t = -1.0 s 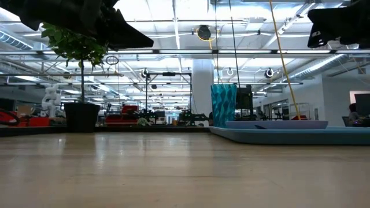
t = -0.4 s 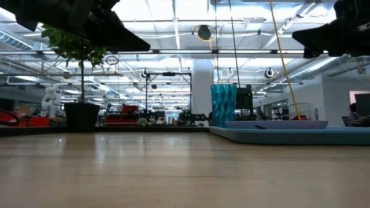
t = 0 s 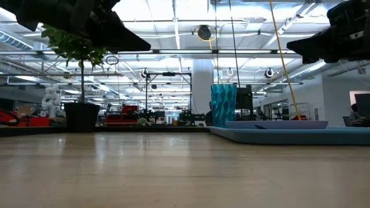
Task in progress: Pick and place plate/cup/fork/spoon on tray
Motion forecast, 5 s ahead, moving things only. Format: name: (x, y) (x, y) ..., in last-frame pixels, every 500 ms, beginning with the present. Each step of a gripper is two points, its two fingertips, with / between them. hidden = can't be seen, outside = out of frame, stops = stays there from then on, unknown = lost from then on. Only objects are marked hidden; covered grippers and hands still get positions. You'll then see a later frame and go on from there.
robot's left gripper: (151, 48)/(151, 48) (151, 48)/(151, 48) (138, 61)/(138, 61) (110, 90)/(110, 90) (98, 82)/(97, 82) (96, 60)/(96, 60) (89, 63)/(89, 63) (92, 53)/(92, 52) (94, 58)/(94, 57) (93, 58)/(93, 58) (92, 52)/(92, 52)

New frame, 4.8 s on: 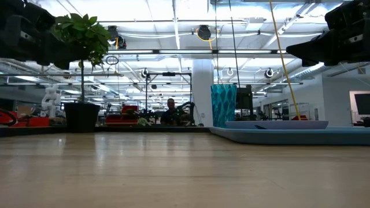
robot's left gripper: (89, 56)/(89, 56) (92, 52)/(92, 52) (88, 49)/(88, 49) (89, 49)/(89, 49) (90, 47)/(89, 47) stops

